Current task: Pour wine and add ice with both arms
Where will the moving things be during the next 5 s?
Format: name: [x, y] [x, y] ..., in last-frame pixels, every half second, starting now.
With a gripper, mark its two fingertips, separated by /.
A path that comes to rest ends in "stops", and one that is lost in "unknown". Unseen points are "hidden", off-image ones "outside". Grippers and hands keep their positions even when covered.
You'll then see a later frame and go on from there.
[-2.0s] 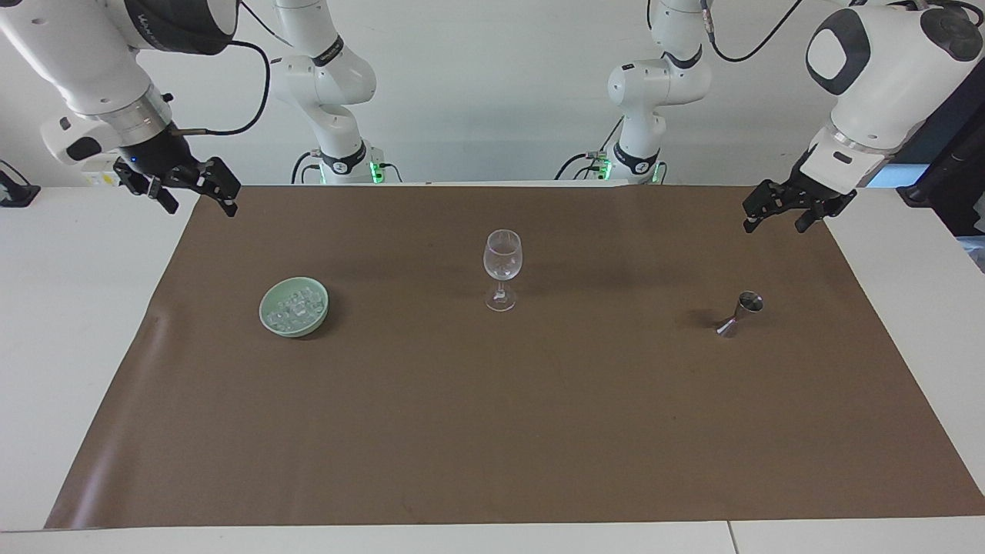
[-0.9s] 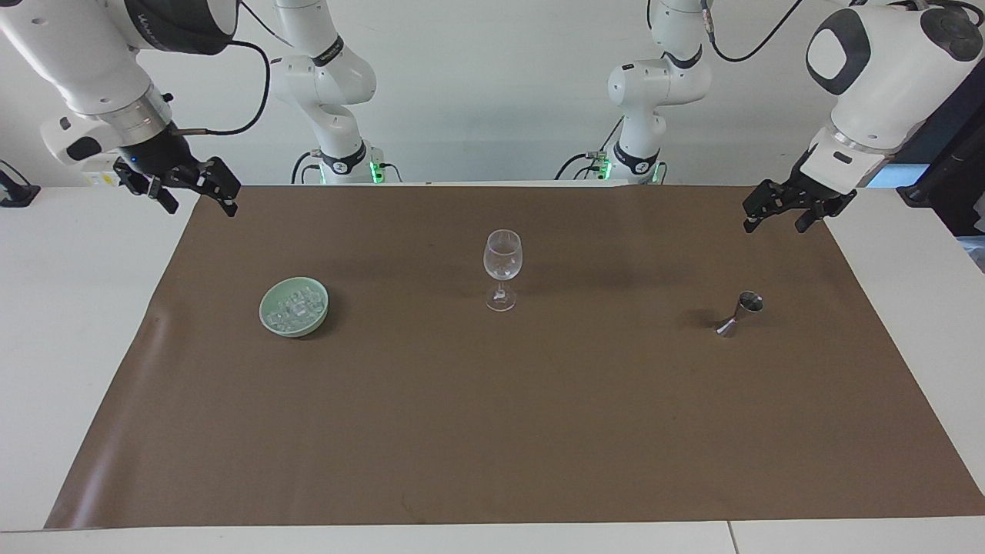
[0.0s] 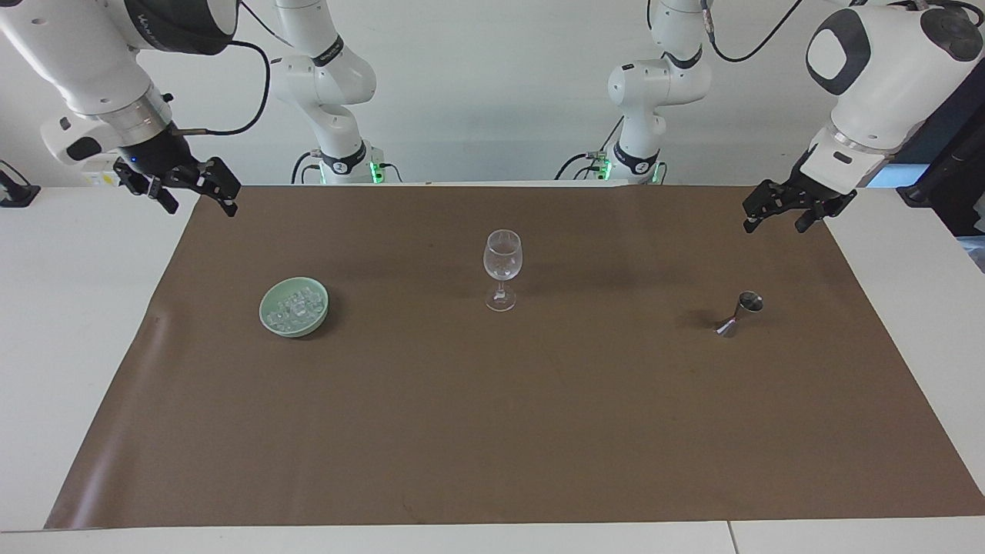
robot's left gripper: [751, 229]/[799, 228] [751, 229]/[798, 228] [750, 228]/[798, 228] [749, 229]/[798, 229] [756, 248]/[805, 249] [772, 303]/[807, 290] [774, 331]/[791, 305] [794, 355]/[788, 318] [781, 336]/[768, 298] [763, 328]/[740, 293] [758, 330]/[729, 298]

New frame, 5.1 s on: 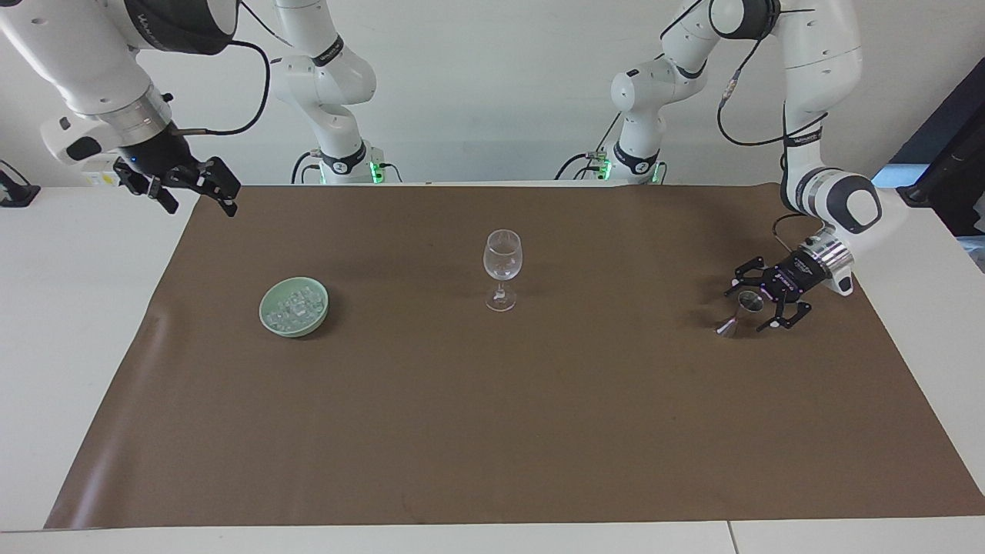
metal jigger: [739, 314] [739, 314] [740, 314] [745, 312] [742, 295] [697, 277] [625, 264] [561, 251] [551, 248] stops
robot's left gripper: [758, 330]/[728, 298] [754, 336]/[722, 304] [744, 331]/[727, 315] [746, 323]/[738, 316] [741, 306]/[733, 298] [696, 290]/[689, 282] [622, 277]/[616, 268] [559, 263]/[555, 255] [545, 258]/[544, 250] stops

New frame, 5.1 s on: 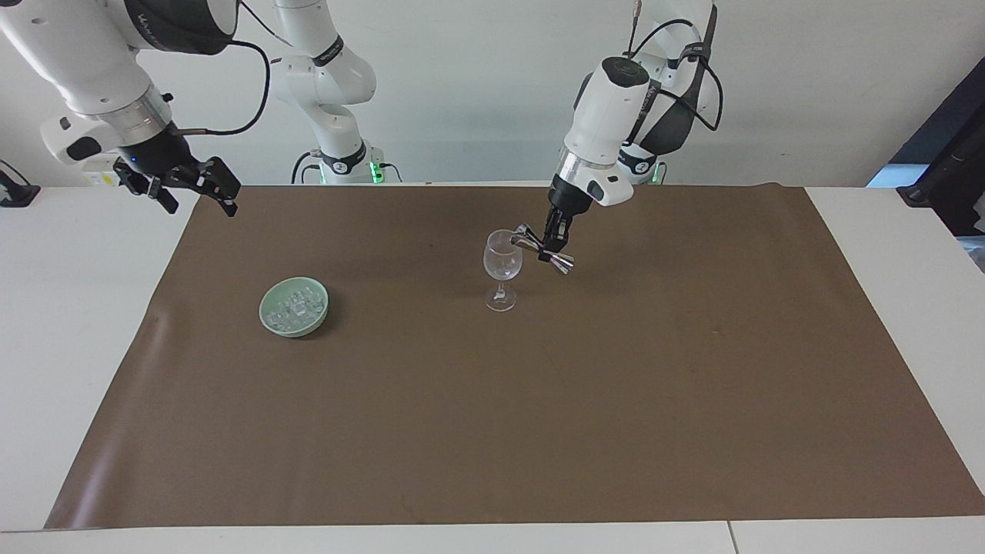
metal jigger: [543, 249] [542, 244] [539, 238] [536, 236] [533, 234] [533, 236] [540, 246] [570, 265] [644, 278] [703, 295] [729, 309]
robot's left gripper: [543, 259]/[544, 253] [543, 254]/[545, 248] [541, 248]/[543, 243] [539, 246]/[543, 242] [535, 244]/[540, 240] [537, 245]/[541, 241] [545, 256]/[546, 251] [558, 274]/[558, 267] [648, 291]/[645, 283] [709, 307]/[704, 299] [734, 324]/[726, 316]
robot's right gripper: [175, 209]/[230, 212] [175, 209]/[230, 212] [175, 209]/[230, 212] [175, 209]/[230, 212] [175, 209]/[230, 212] [175, 209]/[230, 212] [184, 210]/[238, 212] [228, 235]/[279, 228] [260, 274]/[307, 263] [273, 290]/[310, 278] [278, 301]/[312, 287]

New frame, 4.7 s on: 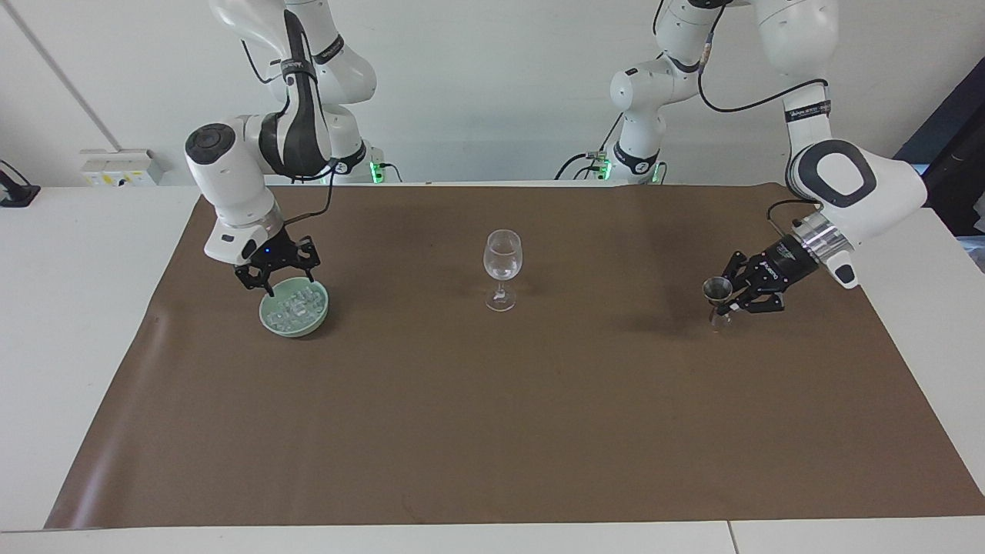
clear ice cube: [299, 306] [299, 306] [299, 306] [299, 306] [299, 306] [300, 306] [318, 293] [361, 265] [428, 237] [470, 235] [504, 233]
robot's left gripper: [719, 313]/[713, 305] [737, 327]/[729, 319] [731, 327]/[722, 321] [732, 324]/[724, 318] [734, 328]/[725, 322] [730, 329]/[721, 323] [742, 332]/[716, 314] [760, 323]/[720, 297] [770, 302]/[737, 274] [804, 282]/[782, 252] [781, 282]/[776, 250]
robot's right gripper: [272, 294]/[309, 281] [279, 306]/[311, 293] [282, 309]/[311, 298] [287, 313]/[310, 304] [292, 312]/[305, 306] [295, 311]/[305, 307] [294, 300]/[305, 296] [356, 265]/[369, 263] [426, 239]/[438, 238] [486, 241]/[498, 239] [498, 236]/[510, 234]

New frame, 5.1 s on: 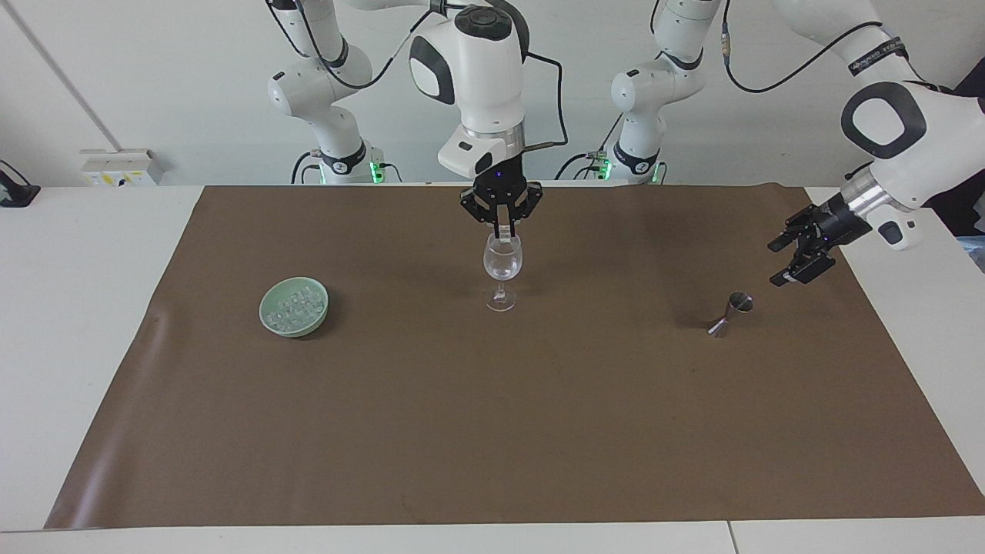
clear ice cube: [505, 232] [506, 224] [508, 228] [507, 238] [504, 260] stops
robot's left gripper: [774, 282]/[772, 250] [732, 270]/[745, 242] [727, 248]/[756, 227] [731, 229]/[769, 215] [720, 221]/[763, 209] [732, 215]/[774, 202] [733, 216]/[777, 206] [736, 216]/[782, 210] [745, 219]/[791, 212] [749, 220]/[798, 217] [752, 220]/[803, 217]
robot's right gripper: [499, 235]/[511, 234] [502, 225]/[513, 224] [502, 230]/[513, 229] [501, 237]/[512, 235] [498, 239]/[510, 238] [496, 236]/[514, 234] [426, 234]/[451, 234] [263, 208]/[318, 212] [187, 200]/[243, 205] [171, 193]/[227, 196] [167, 191]/[222, 194]

